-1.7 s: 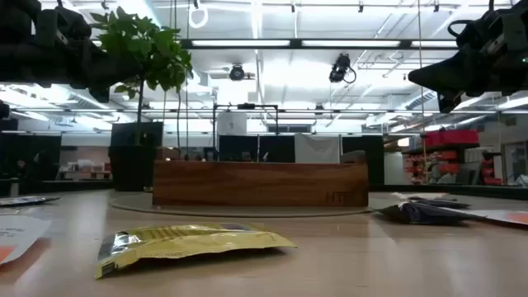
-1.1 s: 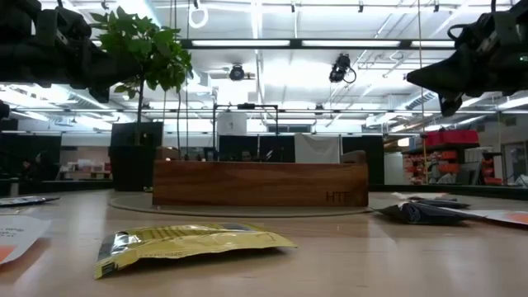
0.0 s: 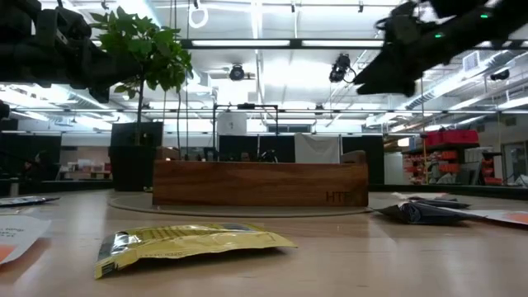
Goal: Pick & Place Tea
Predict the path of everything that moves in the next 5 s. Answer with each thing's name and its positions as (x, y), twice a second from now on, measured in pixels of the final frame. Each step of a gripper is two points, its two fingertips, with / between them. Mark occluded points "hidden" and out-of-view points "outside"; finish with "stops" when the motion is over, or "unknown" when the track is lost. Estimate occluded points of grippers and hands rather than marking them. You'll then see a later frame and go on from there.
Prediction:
white and orange tea packet: hidden hidden hidden hidden hidden hidden hidden (274, 150) (283, 124) (297, 110) (311, 110)
robot's right gripper: (349, 84)/(353, 93) (307, 119)/(313, 126) (291, 153)/(303, 163) (287, 176)/(299, 184) (288, 185)/(298, 191) (293, 188)/(294, 189) (289, 168)/(289, 168) (285, 128)/(285, 128) (293, 99)/(293, 99) (311, 87)/(311, 87) (324, 89)/(324, 89)

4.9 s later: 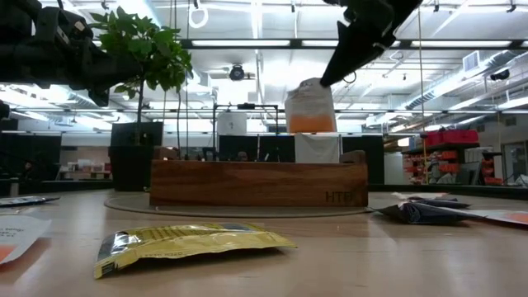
white and orange tea packet: (310, 106) (312, 125) (314, 143) (315, 153) (316, 158) stops
robot's right gripper: (322, 84)/(322, 84) (329, 109)/(329, 109) (331, 125)/(331, 125) (325, 133)/(325, 133) (326, 137)/(327, 136) (326, 133)/(329, 128) (331, 111)/(337, 110) (338, 151)/(343, 151) (345, 167)/(353, 171) (339, 188)/(347, 189) (346, 193)/(354, 193)

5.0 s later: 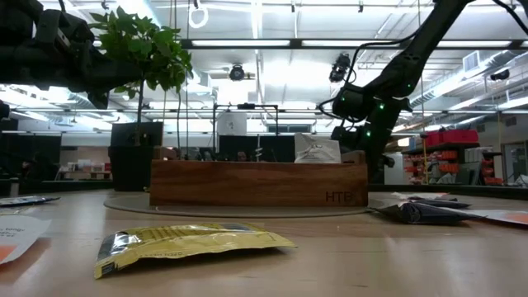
white and orange tea packet: hidden hidden hidden (340, 140) (306, 94) (287, 86) (275, 84) (275, 83) (274, 84) (274, 89) (275, 73)
robot's left gripper: (142, 76)/(142, 75) (142, 76)/(142, 75) (142, 76)/(142, 75) (143, 76)/(143, 75) (148, 87)/(146, 76) (166, 89)/(162, 70) (206, 83)/(207, 67) (244, 73)/(245, 54) (262, 80)/(264, 65) (261, 81)/(261, 80) (264, 60)/(264, 59)
robot's right gripper: (346, 193)/(354, 193) (352, 194)/(352, 194) (355, 172)/(355, 172) (344, 135)/(344, 135) (309, 85)/(309, 85) (293, 79)/(293, 79) (283, 79)/(283, 79) (284, 78)/(284, 78) (283, 76)/(283, 76) (285, 74)/(284, 72) (301, 48)/(299, 52)

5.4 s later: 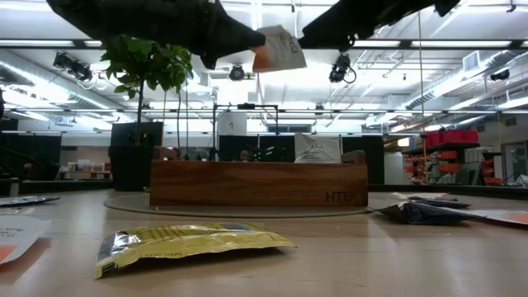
white and orange tea packet: (278, 50) (280, 44) (280, 45) (295, 62) (306, 84) (315, 109) (320, 135) (318, 138) (322, 151) (321, 159) (316, 163)
robot's left gripper: (263, 40)/(263, 40) (264, 34)/(264, 33) (264, 33)/(264, 30) (241, 17)/(237, 4) (191, 58)/(186, 46) (186, 81)/(182, 71) stops
robot's right gripper: (301, 32)/(298, 43) (294, 35)/(292, 43) (294, 36)/(294, 36) (314, 57)/(314, 57) (321, 68)/(321, 68) (318, 84)/(318, 84) (325, 114)/(325, 114) (323, 114)/(323, 114) (326, 124)/(326, 124) (319, 136)/(319, 136) (317, 138)/(313, 138)

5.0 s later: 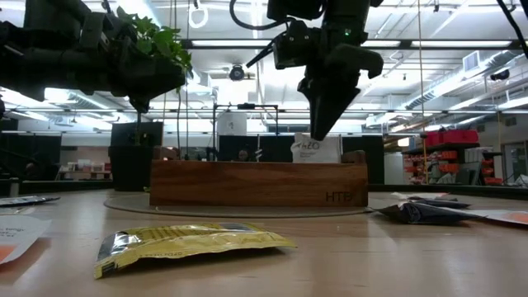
orange-backed tea packet: (419, 196) (419, 196) (419, 196) (419, 196) (419, 196) (419, 196) (409, 185) (397, 170) (381, 149) (362, 106) (341, 79)
robot's left gripper: (186, 81)/(182, 72) (186, 81)/(182, 72) (186, 82)/(182, 73) (186, 82)/(182, 73) (186, 82)/(182, 73) (186, 82)/(182, 73) (186, 82)/(182, 73) (186, 81)/(182, 72) (192, 72)/(188, 63) (195, 68)/(191, 59) (195, 69)/(191, 60)
robot's right gripper: (317, 138)/(313, 138) (314, 97)/(309, 99) (360, 109)/(360, 108) (416, 171)/(415, 166) (423, 190)/(421, 183) (425, 205)/(421, 197) (424, 205)/(424, 204) (400, 172)/(400, 172) (378, 127)/(378, 127) (365, 85)/(365, 85) (351, 39)/(351, 39)

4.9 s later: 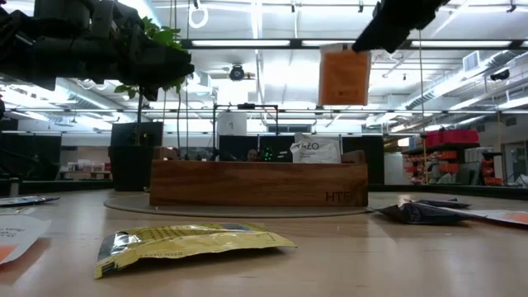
orange-backed tea packet: (344, 74) (330, 98) (320, 126) (321, 147) (316, 152) (314, 156) (316, 162) (318, 168) stops
robot's right gripper: (353, 48)/(353, 48) (335, 68)/(335, 68) (326, 100)/(326, 100) (326, 124)/(326, 124) (322, 133)/(322, 133) (324, 132)/(324, 132) (324, 132)/(324, 132) (329, 119)/(327, 122) (398, 120)/(386, 129) (473, 174)/(447, 179) (476, 220)/(449, 215)

